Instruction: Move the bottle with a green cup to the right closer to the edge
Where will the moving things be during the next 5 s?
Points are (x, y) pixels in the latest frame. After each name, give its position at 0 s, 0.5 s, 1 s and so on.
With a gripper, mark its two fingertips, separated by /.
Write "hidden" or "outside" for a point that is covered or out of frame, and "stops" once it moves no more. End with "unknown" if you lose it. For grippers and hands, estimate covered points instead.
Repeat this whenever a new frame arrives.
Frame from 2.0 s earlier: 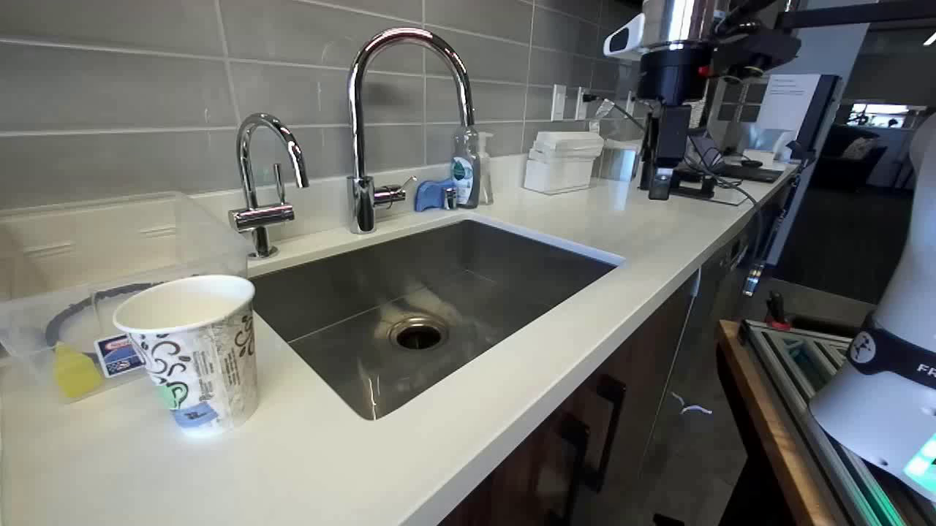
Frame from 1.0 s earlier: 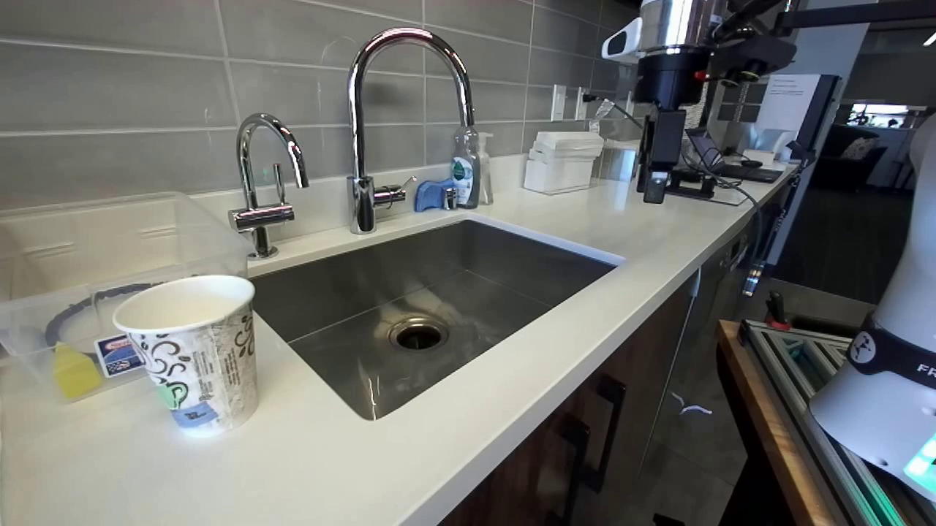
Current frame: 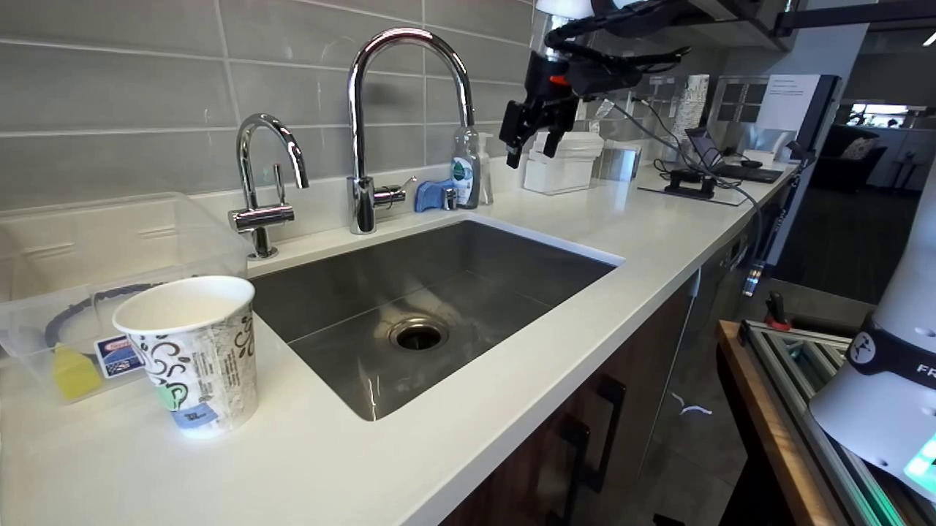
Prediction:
gripper: (546, 156)/(513, 166) (546, 152)/(513, 162) (541, 130)/(514, 142) (506, 133)/(488, 143) (502, 133)/(488, 141) (503, 131)/(488, 140) (526, 125)/(514, 133) (512, 133)/(491, 135) (489, 118)/(462, 115) (476, 119)/(450, 118) (477, 119)/(451, 119)

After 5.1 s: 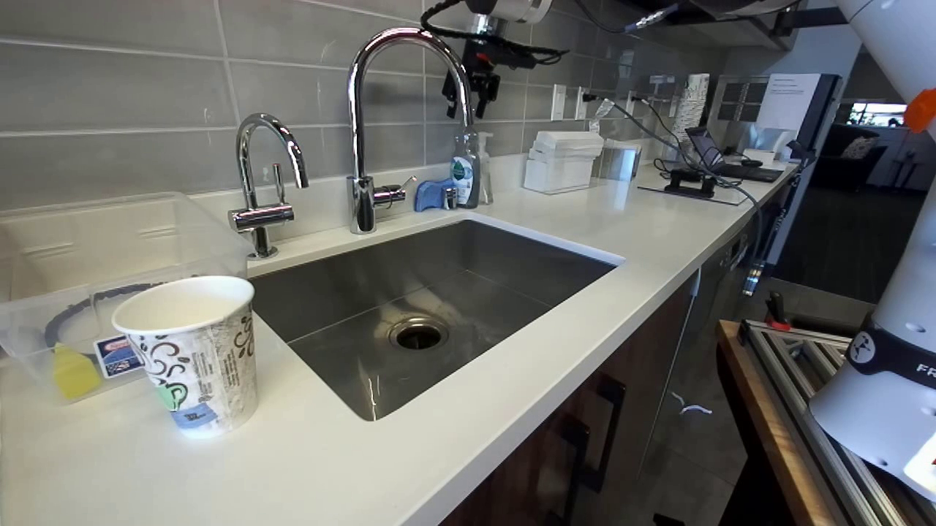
clear dish soap bottle with green cap: (465, 167) (465, 167) (465, 167) (465, 167) (470, 166) (487, 164) (518, 160) (549, 157) (567, 158) (578, 162) (581, 162)
gripper: (478, 118)/(452, 119) (480, 119)/(458, 121) (477, 124)/(462, 125) (473, 125)/(464, 126) (475, 125)/(465, 126) (488, 119)/(480, 120) (518, 114)/(510, 114) (546, 108)/(538, 109) (570, 110)/(562, 111) (583, 112)/(573, 112) (585, 112)/(575, 113)

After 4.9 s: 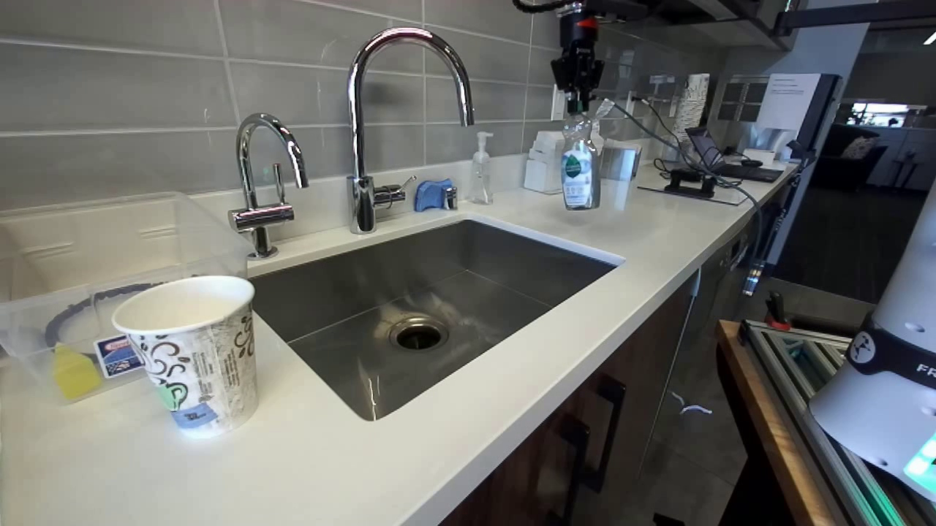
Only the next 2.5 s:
gripper: (584, 113)/(574, 113) (596, 111)/(586, 111) (591, 124)/(582, 124) (590, 132)/(581, 132) (597, 112)/(578, 113) (607, 85)/(590, 86)

